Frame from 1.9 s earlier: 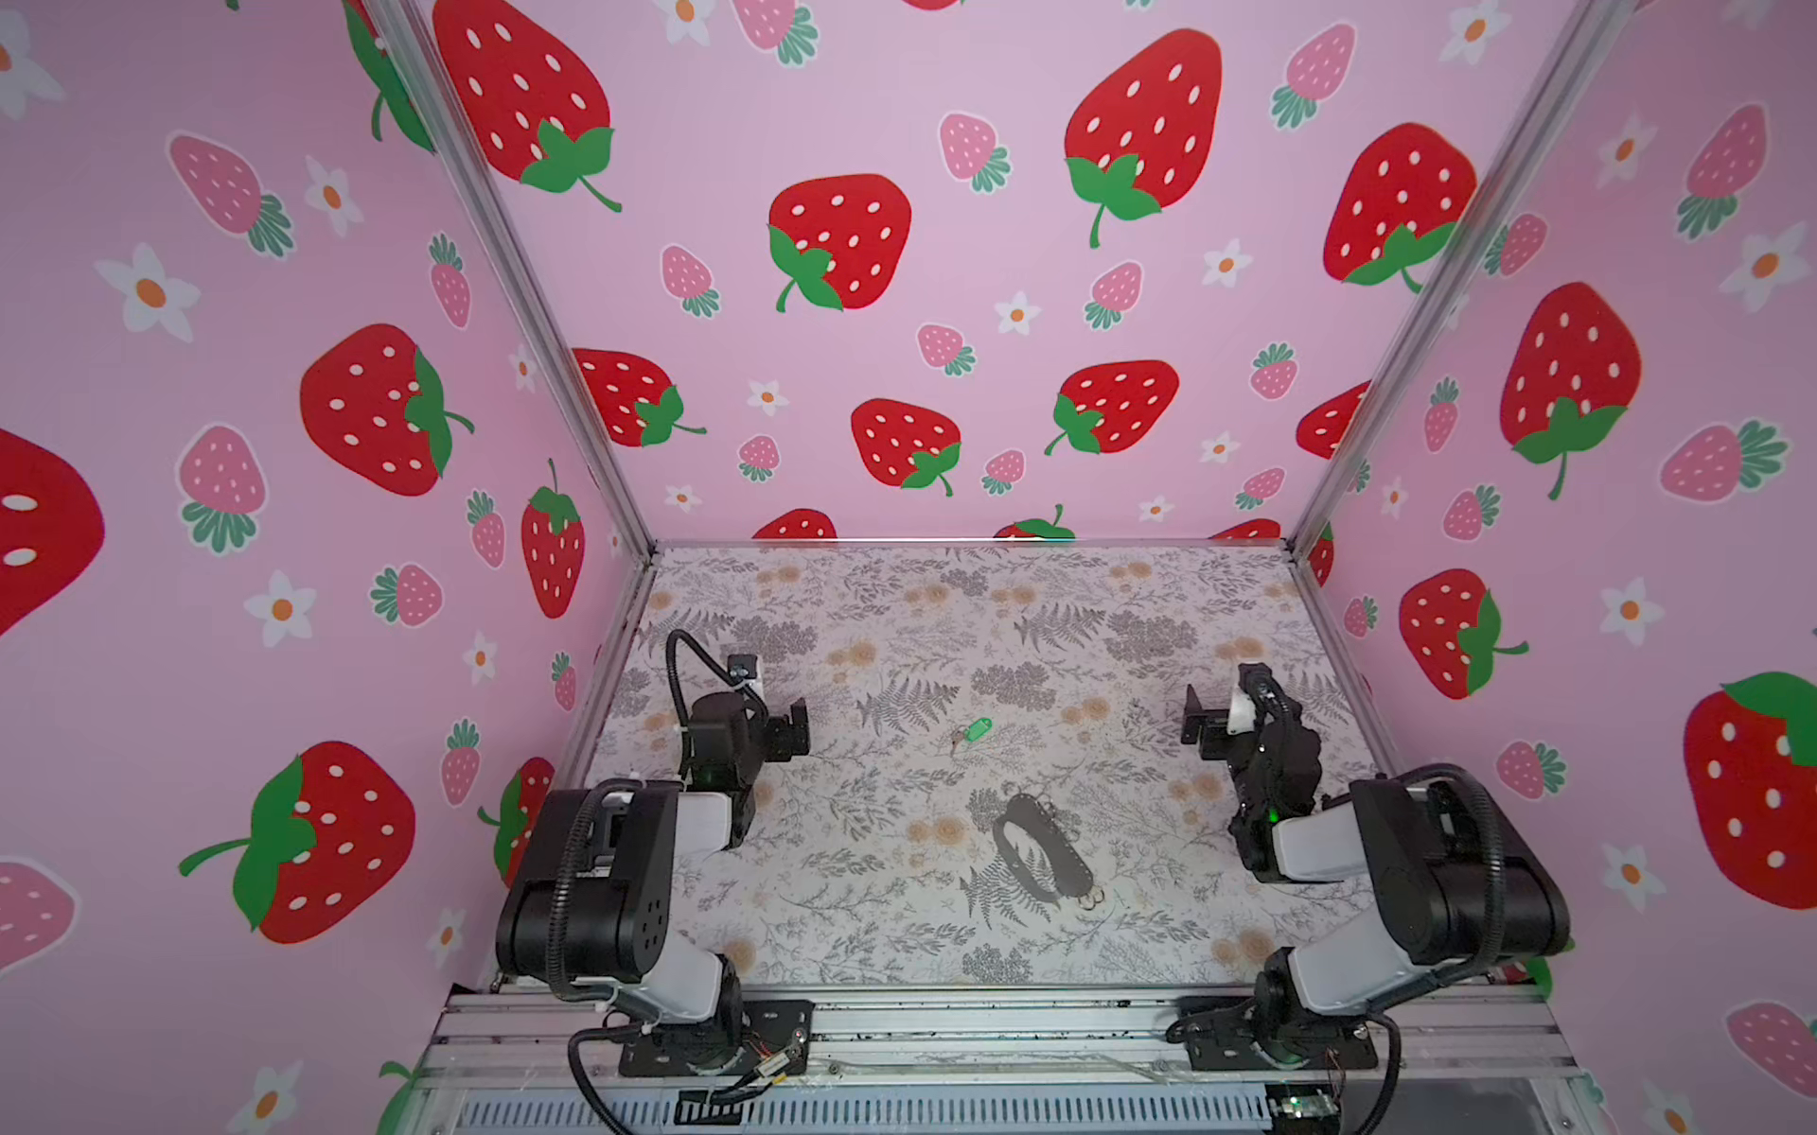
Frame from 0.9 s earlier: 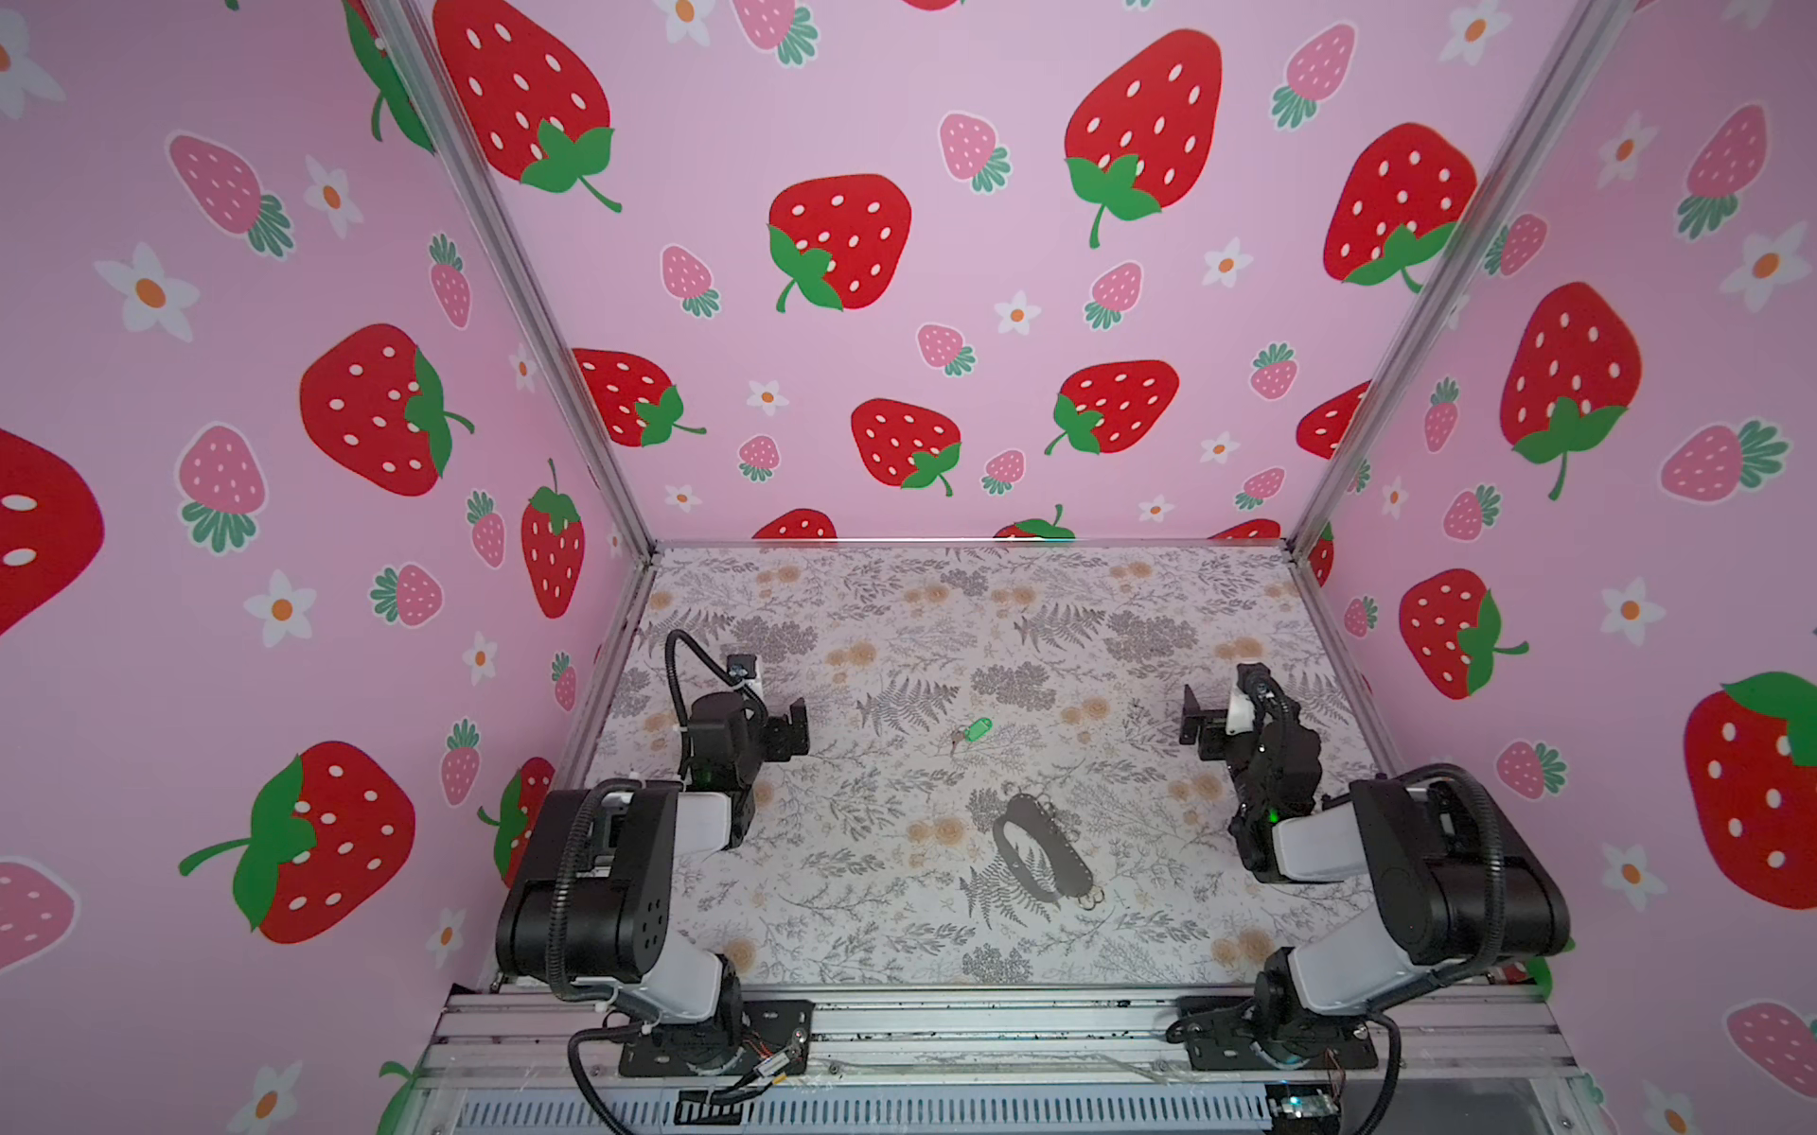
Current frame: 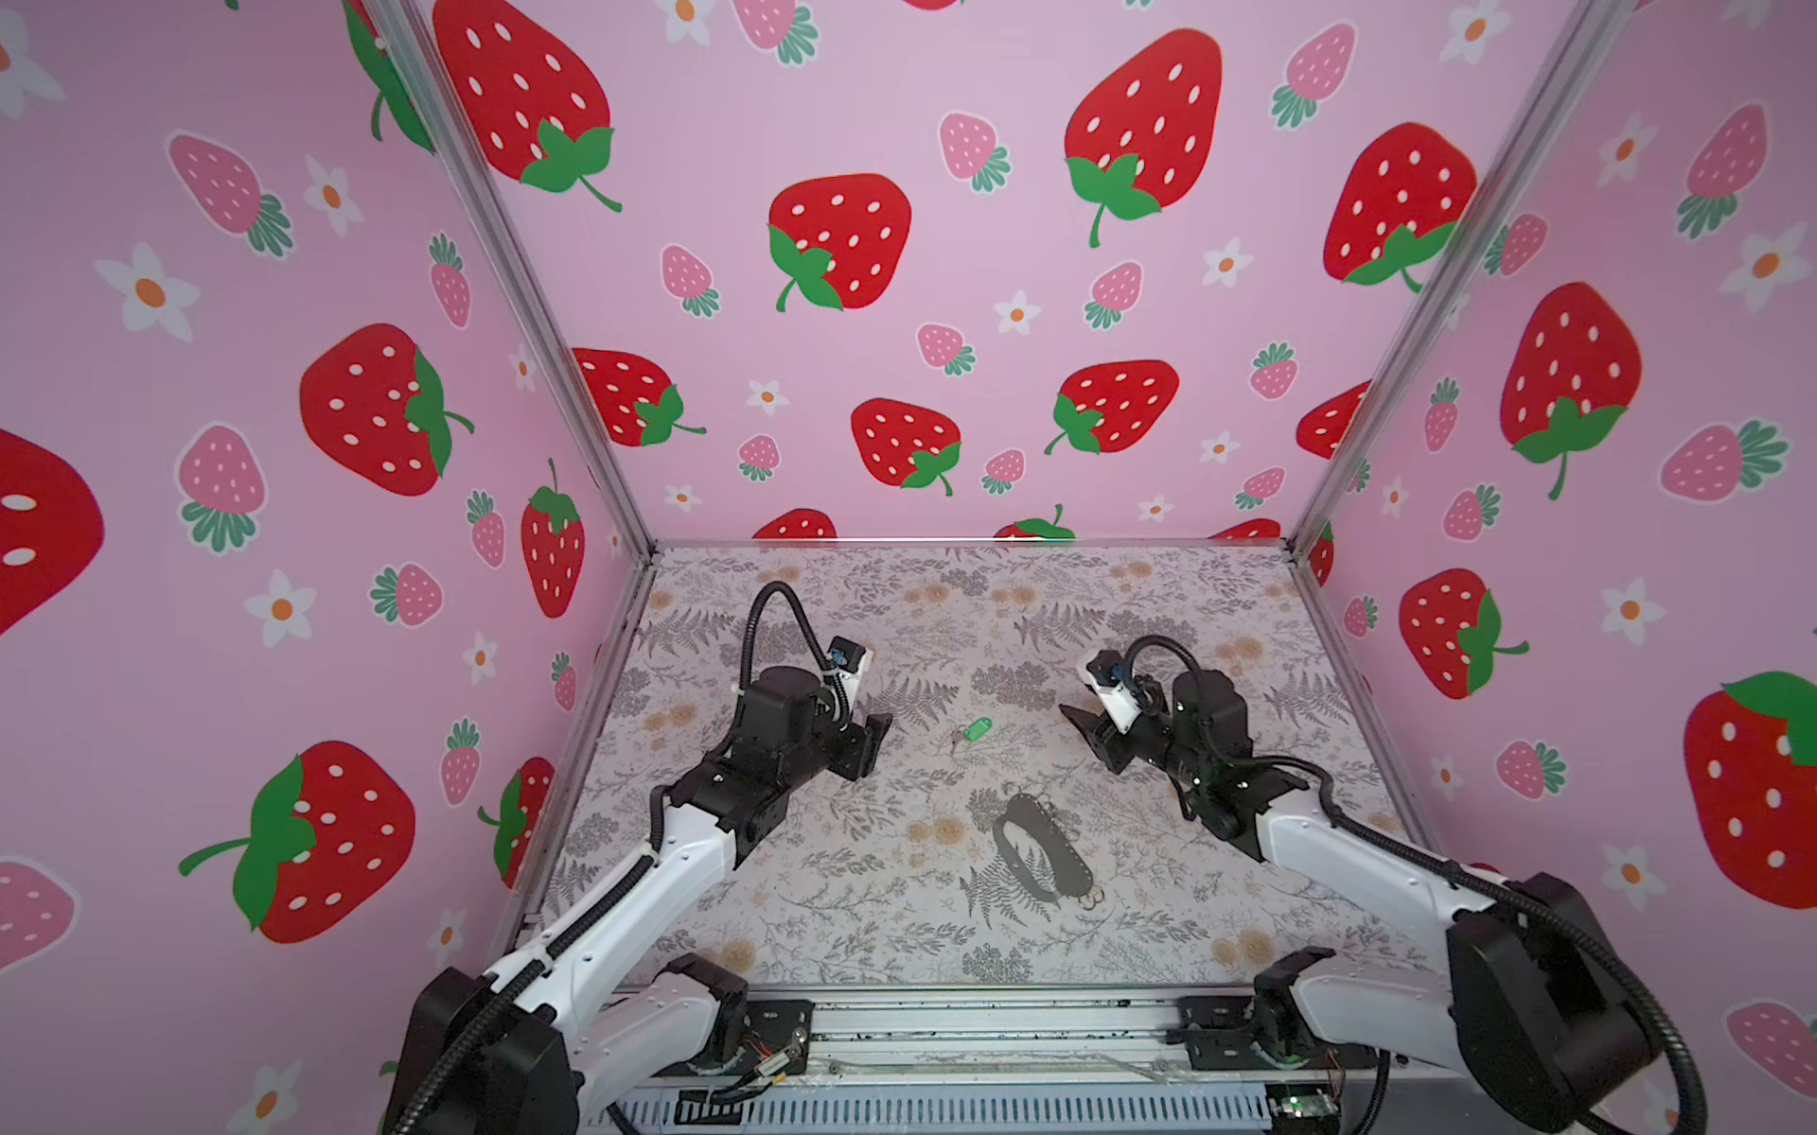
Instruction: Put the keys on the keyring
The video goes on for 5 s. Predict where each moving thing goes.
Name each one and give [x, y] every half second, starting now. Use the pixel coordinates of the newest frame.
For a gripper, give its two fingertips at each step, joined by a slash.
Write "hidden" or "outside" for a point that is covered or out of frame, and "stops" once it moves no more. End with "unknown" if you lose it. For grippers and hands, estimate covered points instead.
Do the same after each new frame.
grey metal keyring plate: [1042, 848] [1042, 848] [1042, 848] [1042, 848] [1042, 848] [1042, 848] [1042, 848] [1042, 848] [1044, 848] [1040, 824] [997, 798]
robot's left gripper: [845, 699]/[886, 718] [898, 715]/[926, 726] [989, 729]/[1011, 729] [1000, 770]/[1018, 765] [997, 785]/[1013, 779] [1001, 793]/[1017, 787] [1006, 793]/[1019, 788] [1013, 792]/[1018, 790] [1020, 788]/[1020, 788] [1025, 761]/[1025, 761] [1015, 752]/[1015, 752]
robot's right gripper: [1065, 703]/[1088, 681] [1040, 763]/[1054, 750] [1057, 749]/[1074, 741] [1070, 770]/[1085, 762] [1068, 773]/[1081, 767] [1066, 777]/[1078, 771] [1067, 780]/[1078, 774] [1067, 781]/[1078, 775] [1068, 781]/[1077, 775] [1075, 751]/[1085, 744] [1066, 765]/[1074, 752]

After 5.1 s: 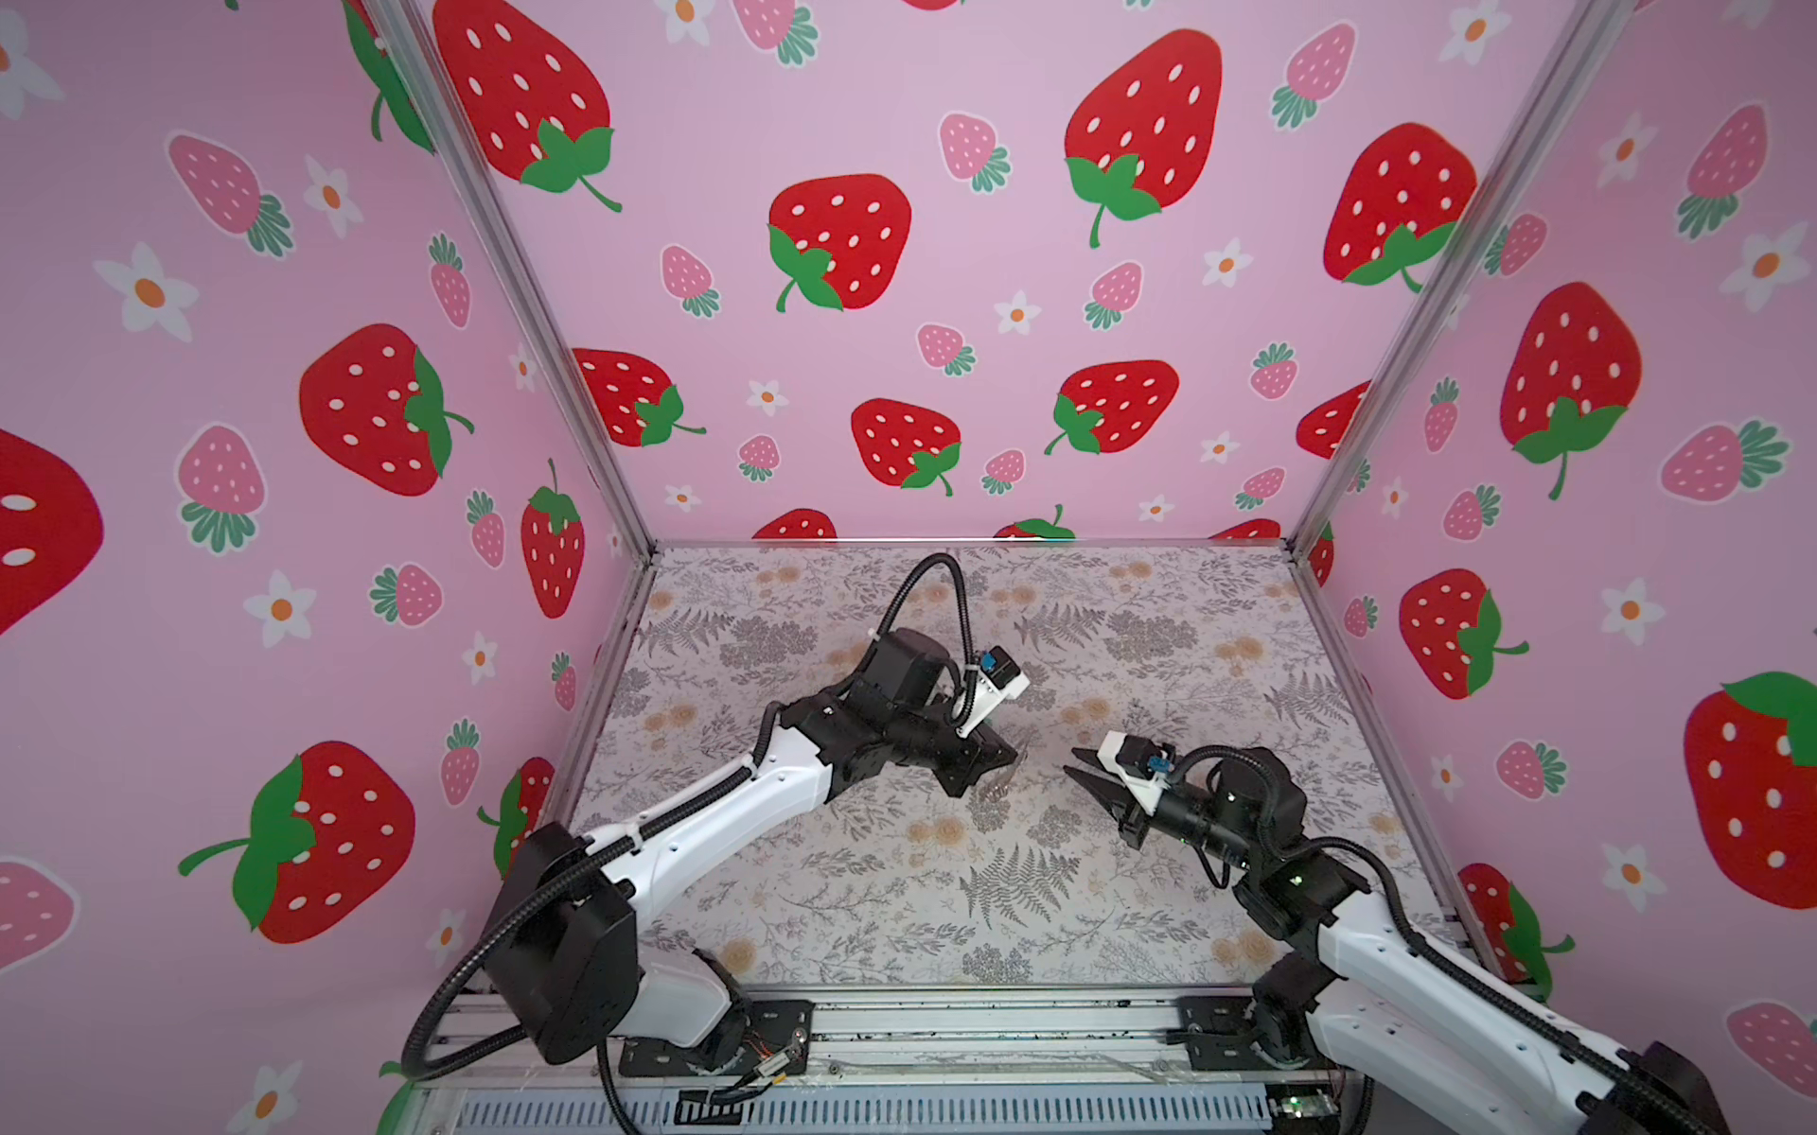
grey metal keyring plate: [991, 794] [1007, 803] [1024, 803] [1033, 803] [1028, 800] [1029, 816] [1039, 832] [1045, 833] [1046, 827] [1056, 812] [1061, 812]
robot's left gripper: [1014, 758]/[1014, 758] [1018, 776]/[1018, 776] [1028, 781]/[1028, 781] [1032, 781]/[1032, 781] [1001, 756]/[1006, 786] [1009, 782]/[1014, 808] [1026, 779]/[1030, 795] [1036, 795]/[1038, 802] [1034, 794]/[1034, 795] [1025, 777]/[1025, 777] [1022, 779]/[1022, 779]
robot's right gripper: [1064, 768]/[1071, 754] [1036, 792]/[1040, 779] [1036, 785]/[1040, 774] [1040, 780]/[1041, 779] [1049, 789]/[1049, 789] [1046, 792]/[1046, 792] [1044, 795]/[1044, 795] [1042, 797]/[1042, 797] [1041, 803]/[1047, 786] [1046, 788]/[1054, 769] [1037, 791]/[1042, 777]

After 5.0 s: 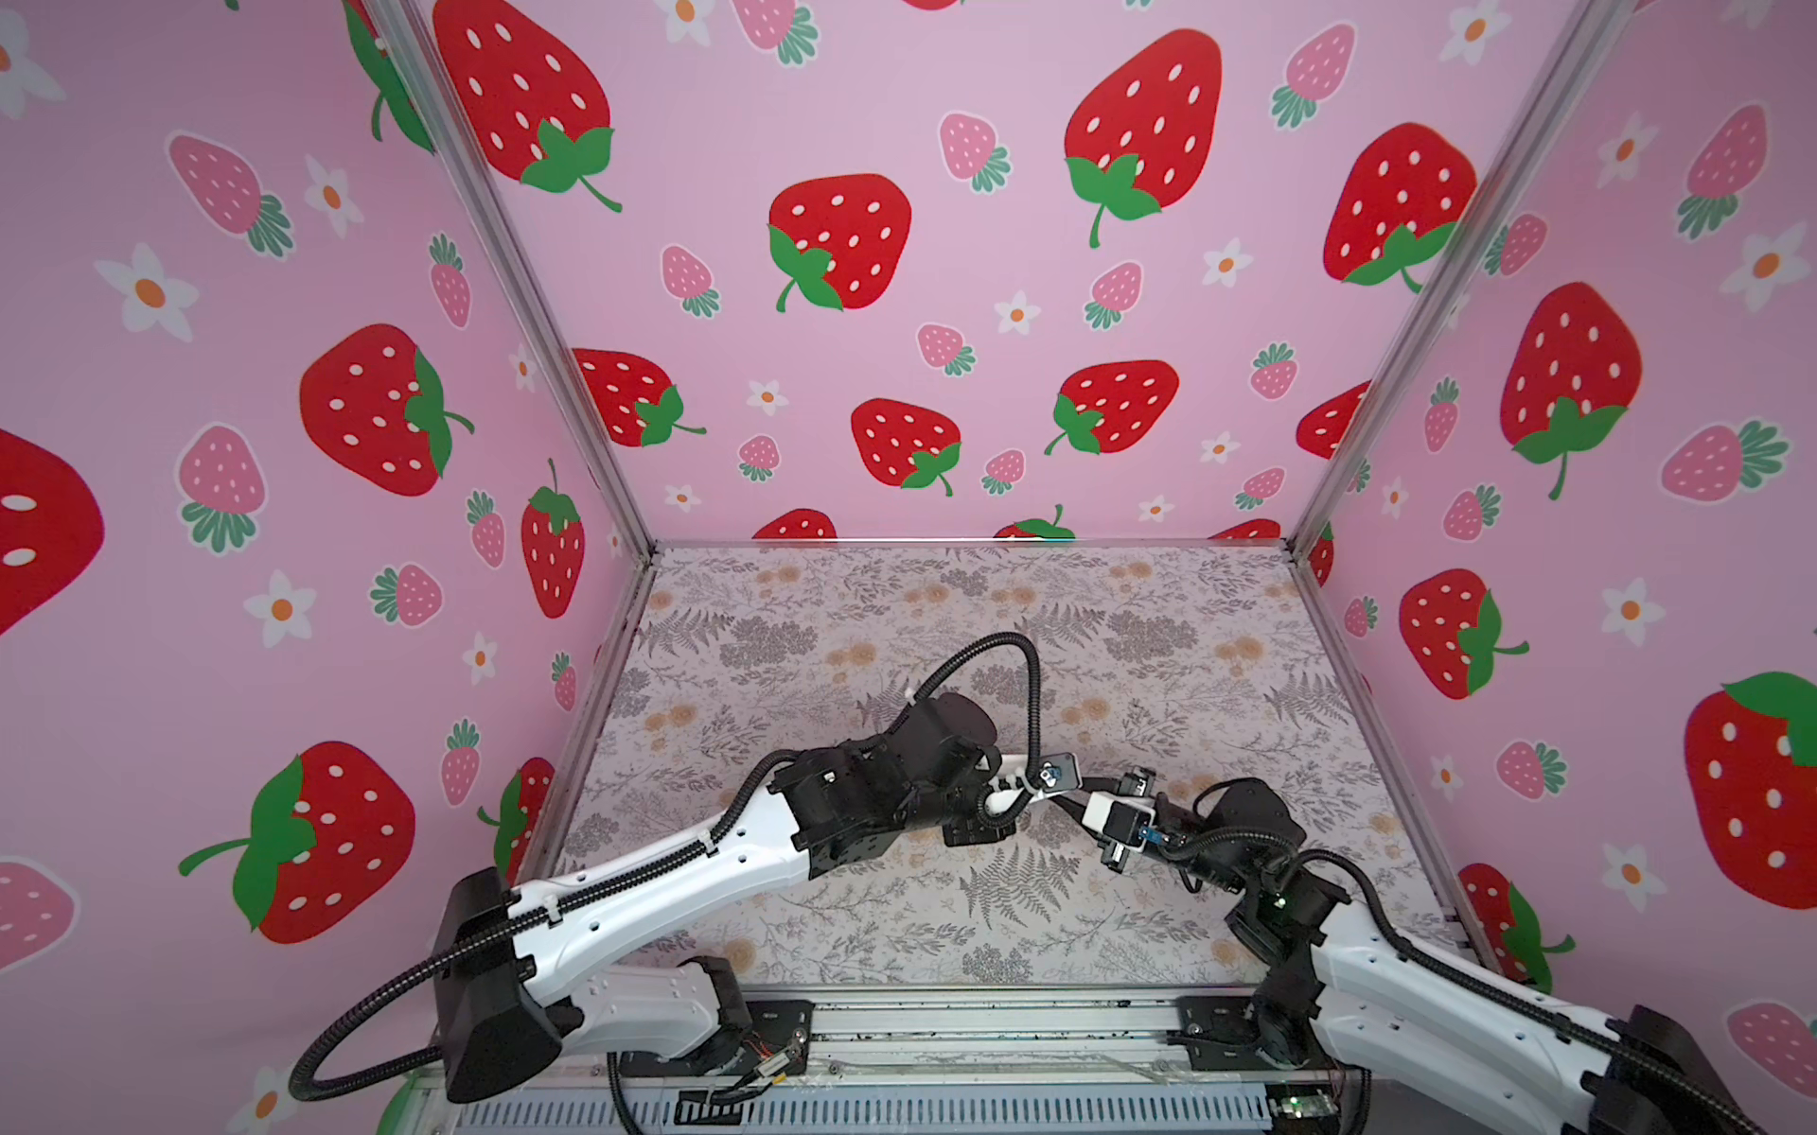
grey metal keyring plate: [1062, 812] [1062, 812] [1059, 812] [1043, 813] [1011, 821] [998, 823] [992, 824] [997, 817] [1001, 810] [1014, 797] [1025, 792]
robot's right gripper: [1037, 789]/[1042, 776] [1037, 776]/[1039, 771] [1033, 774]/[1035, 768] [1031, 773]/[1031, 773] [1020, 778]/[1020, 778] [1016, 787]/[1016, 787] [1010, 790]/[1010, 790] [1006, 792]/[1006, 792] [1009, 792]/[1014, 766] stops

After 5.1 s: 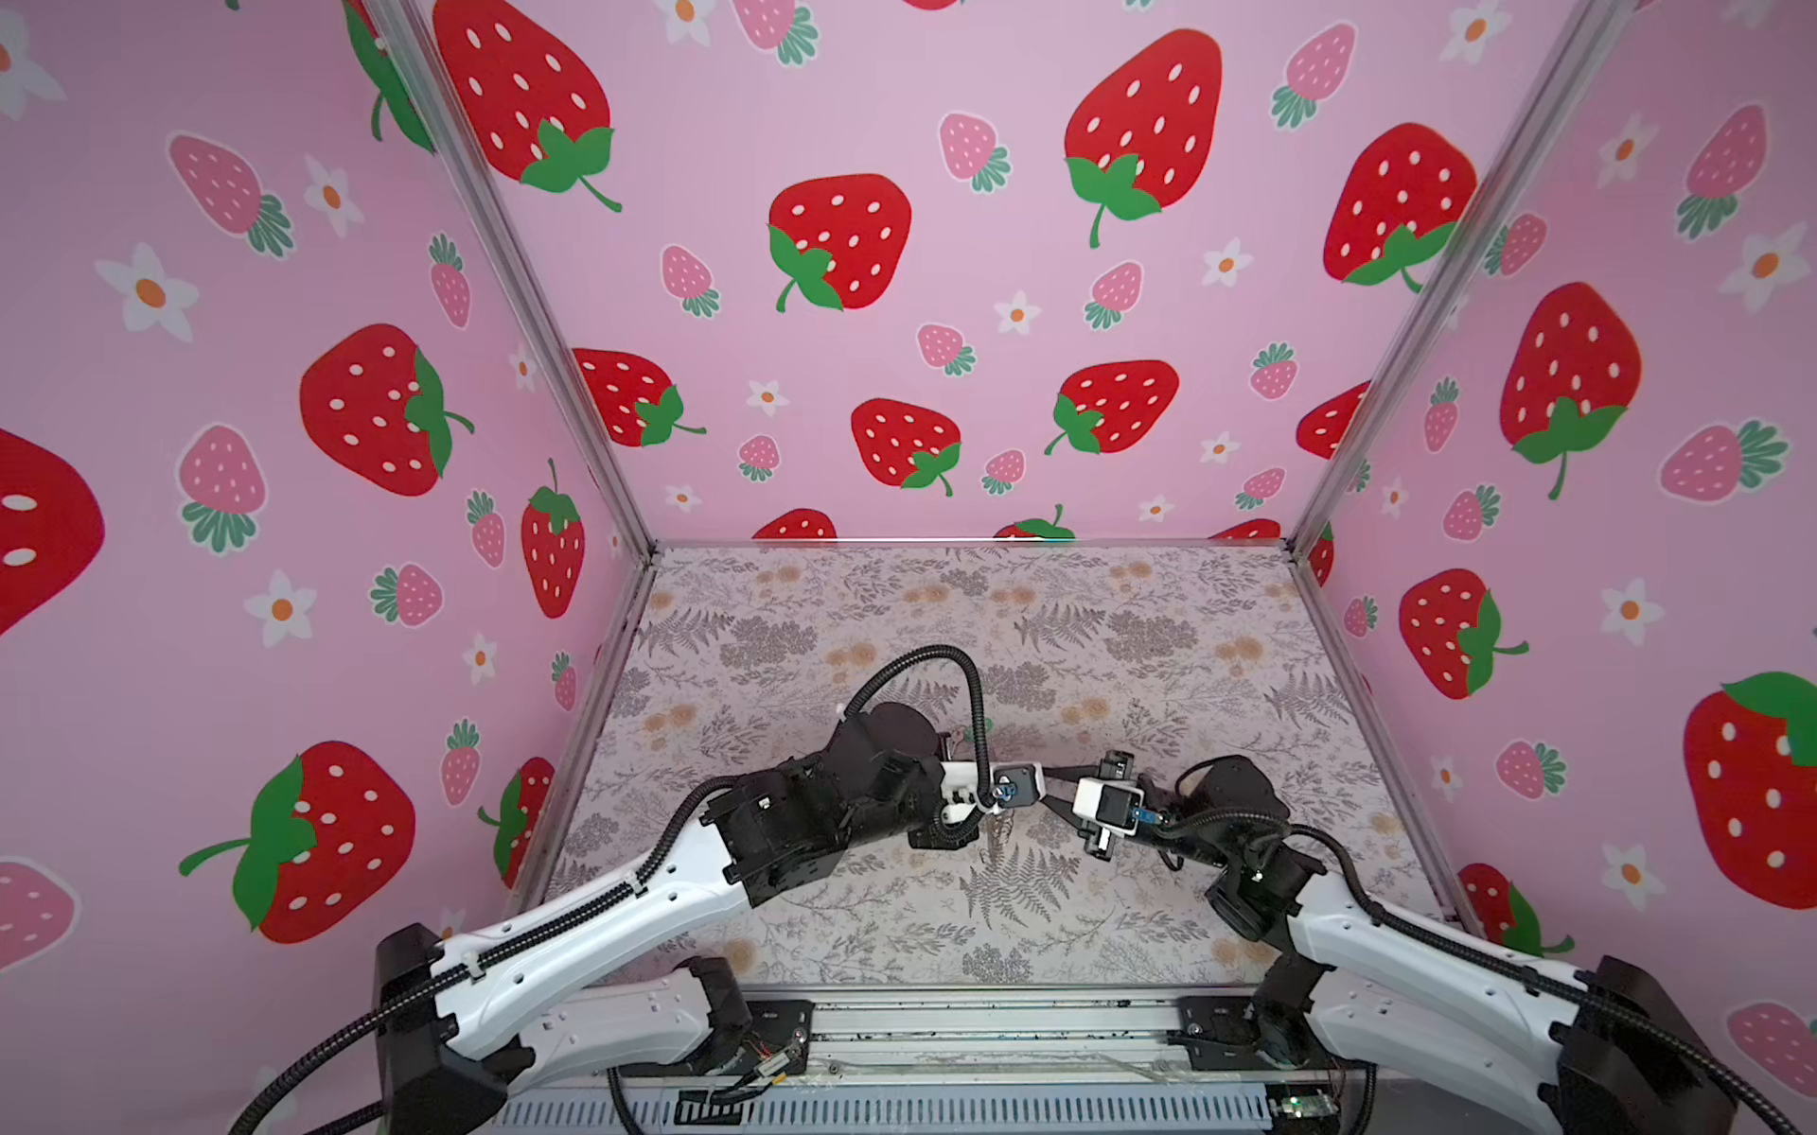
grey metal keyring plate: [1028, 792] [1028, 792] [1015, 801] [995, 815] [992, 820] [996, 820] [991, 817] [974, 809] [929, 804] [902, 792] [896, 789]
robot's left gripper: [997, 774]/[997, 774] [1000, 776]/[1000, 776] [978, 753]/[986, 781] [975, 756]/[980, 775] [990, 768]/[992, 778] [994, 773]/[996, 784] [995, 779]/[995, 780] [977, 772]/[977, 773] [923, 763]/[923, 764] [877, 744]/[877, 744] [881, 749]/[881, 749]
robot's right gripper: [1014, 786]/[1018, 770] [1013, 777]/[1015, 771] [1013, 773]/[1013, 773] [1006, 776]/[1006, 776] [1004, 780]/[1004, 780] [1005, 778]/[1005, 778] [1003, 781]/[1003, 780] [1018, 761]/[1032, 726] [992, 682]/[1013, 666] [965, 712]/[978, 703] [965, 718]/[974, 711]

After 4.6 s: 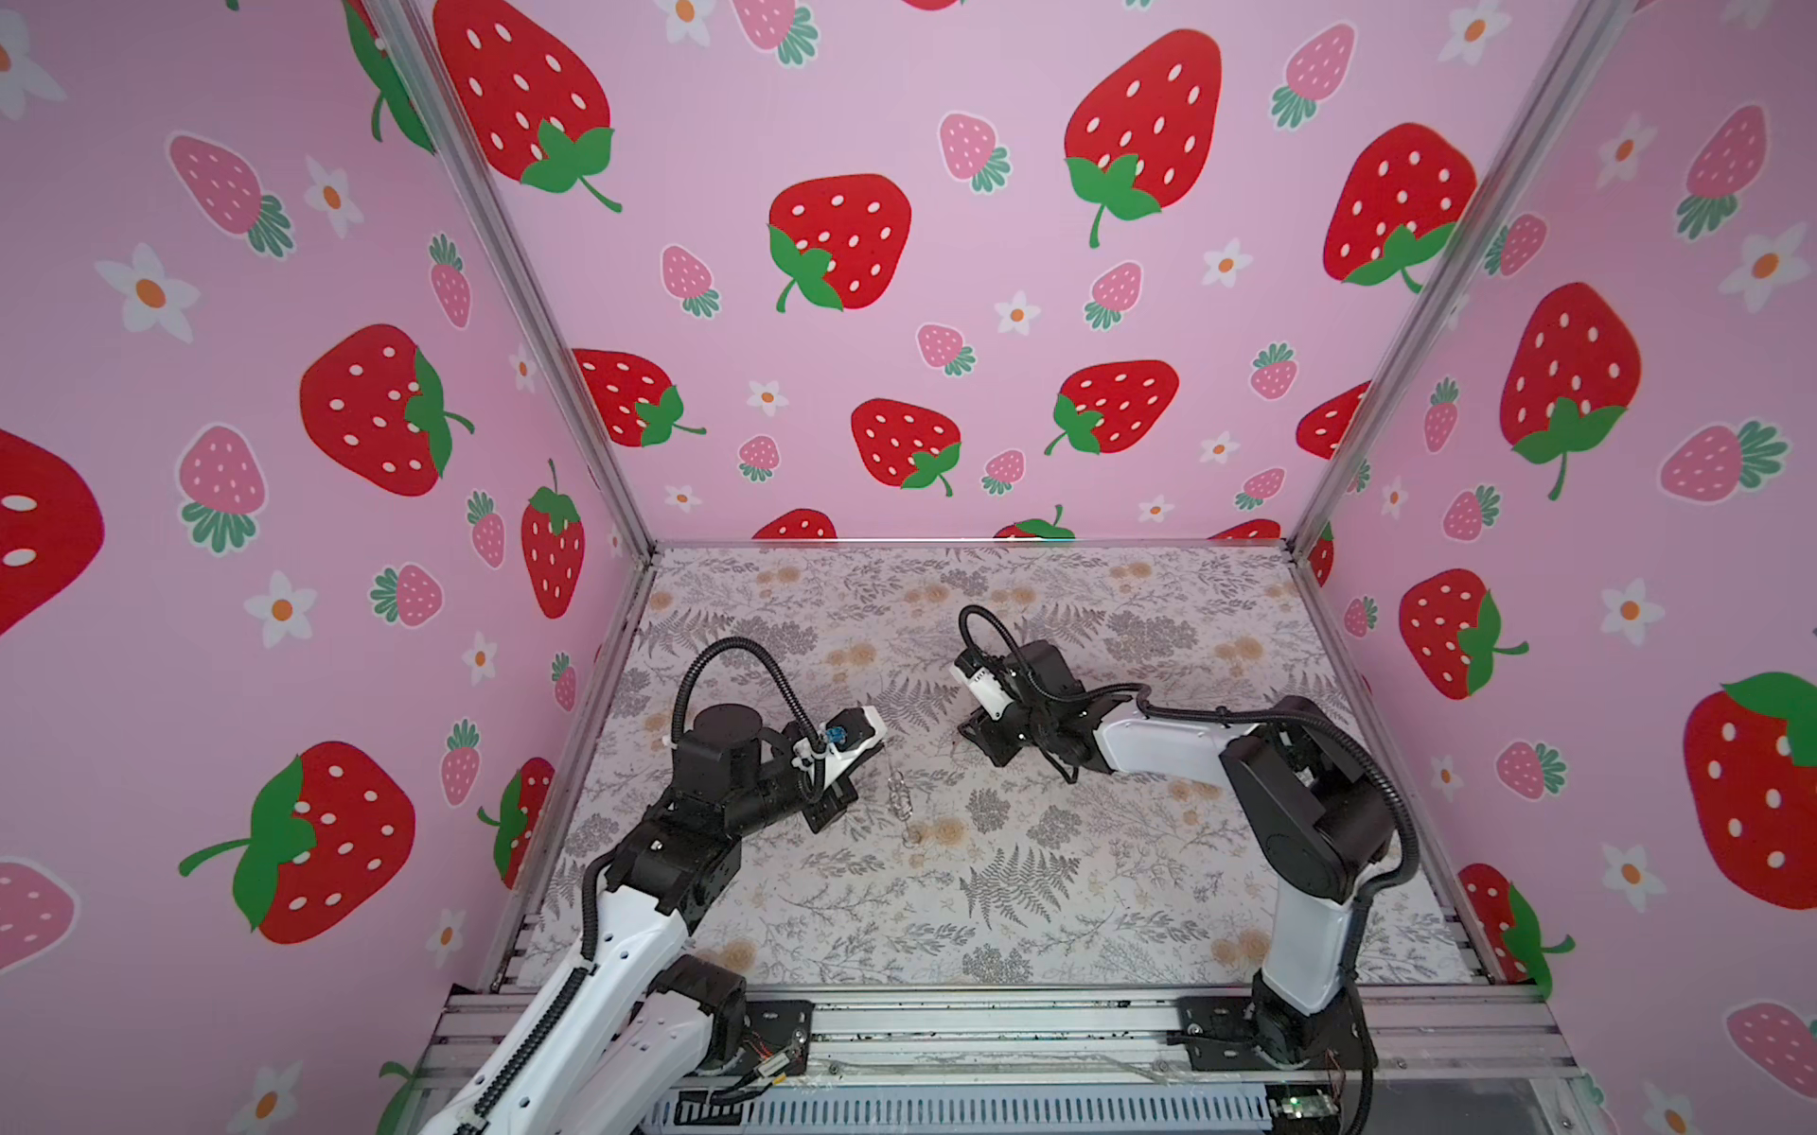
grey metal keyring plate: [897, 789] [896, 789] [895, 788] [897, 786] [903, 775] [911, 760] [918, 746] [931, 747] stops
robot's left gripper: [878, 745]/[878, 745] [881, 751]/[882, 751] [883, 749]/[884, 749] [883, 752]/[884, 752] [894, 758]/[894, 759] [929, 767]/[929, 767] [947, 760]/[947, 761] [955, 759]/[955, 759] stops
robot's right gripper: [964, 719]/[977, 709] [964, 717]/[973, 710] [963, 720]/[967, 716] [966, 722]/[966, 722] [974, 706]/[974, 706] [984, 700]/[984, 700] [997, 722]/[997, 722] [990, 751]/[990, 751] stops

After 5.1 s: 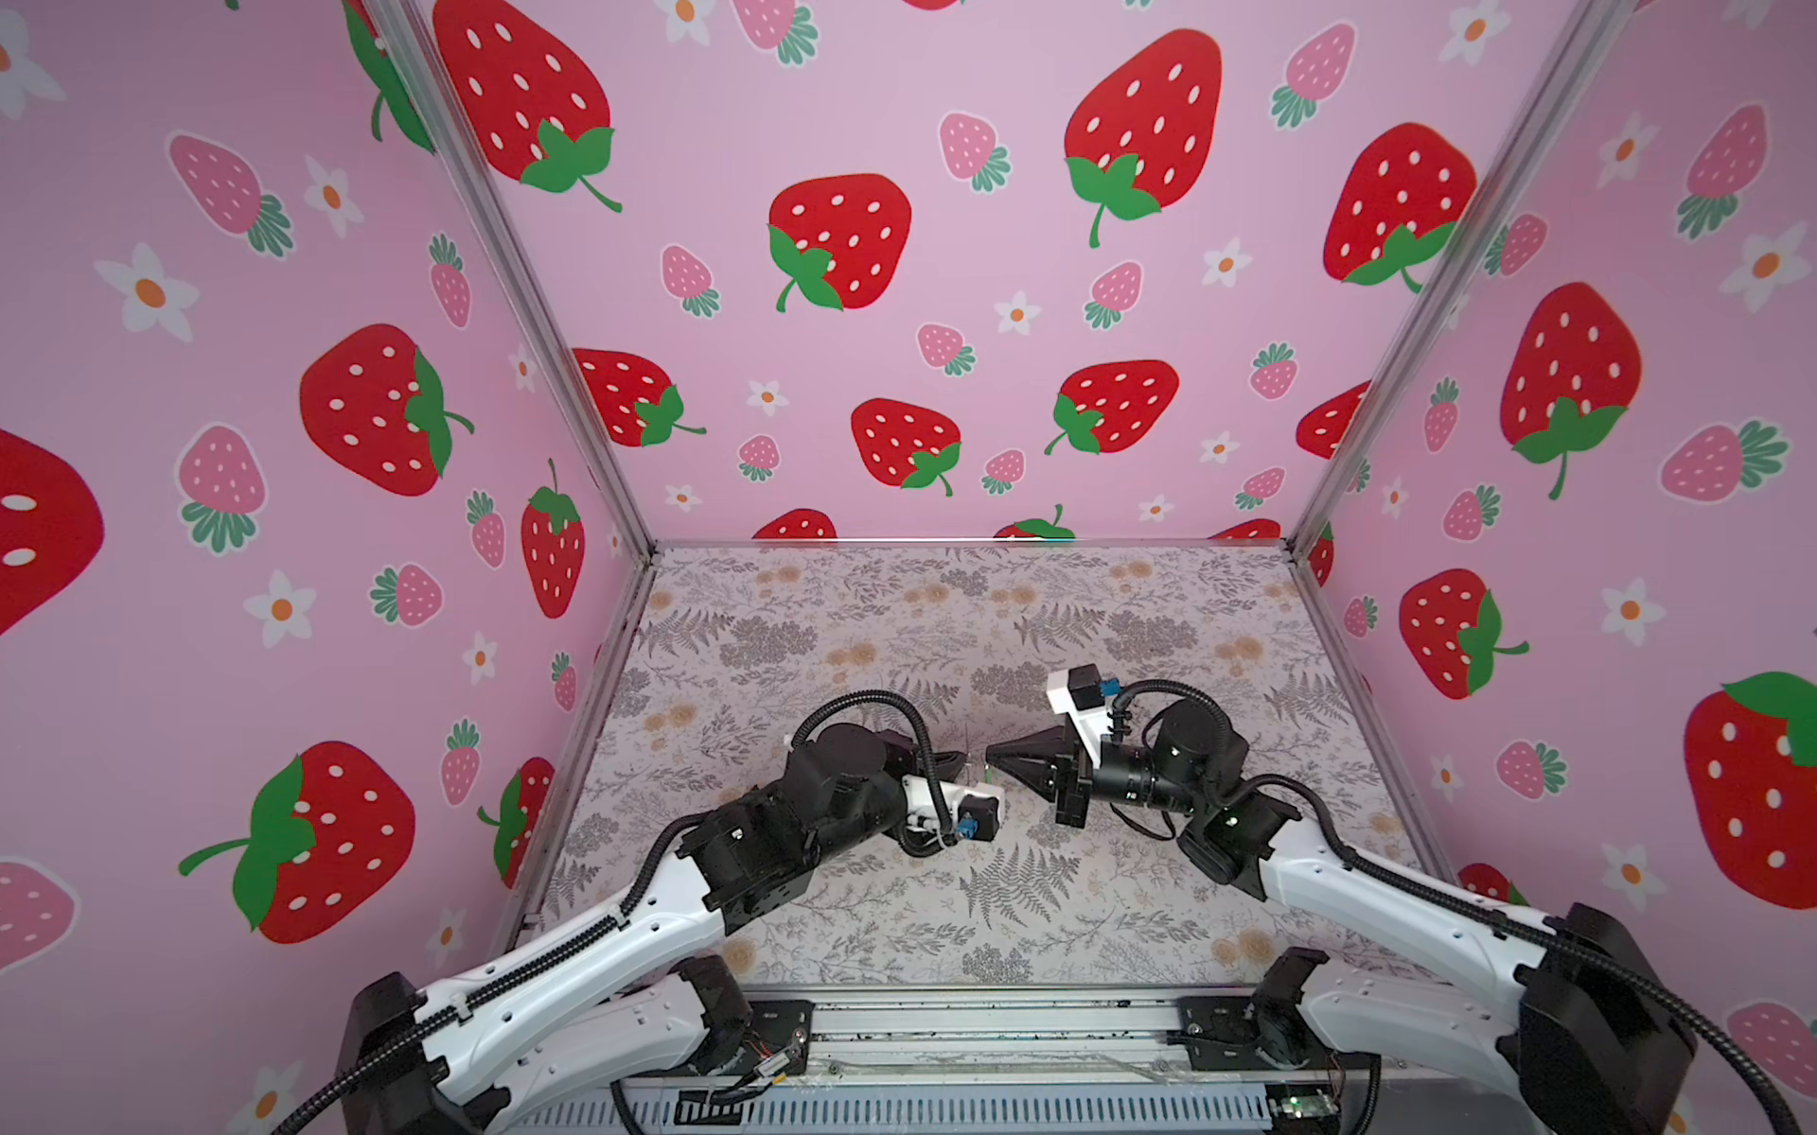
grey metal keyring plate: [940, 743] [942, 741] [944, 741] [947, 743] [953, 766] [965, 797] [980, 803] [988, 797] stops
robot's left gripper: [961, 757]/[961, 757] [965, 754]/[965, 754] [966, 757]/[966, 757] [966, 757]/[966, 757] [964, 755]/[964, 756] [965, 755]/[965, 755] [972, 756]/[972, 757] [982, 752]/[982, 753] [992, 759]/[992, 760] stops
robot's right gripper: [988, 754]/[988, 754] [987, 755]/[987, 755] [986, 753]/[986, 753] [985, 752]/[985, 752] [985, 750]/[985, 750] [989, 750]/[989, 750] [1001, 754]/[1008, 737] [1019, 761]/[1024, 739] [1010, 768]/[1012, 753] stops

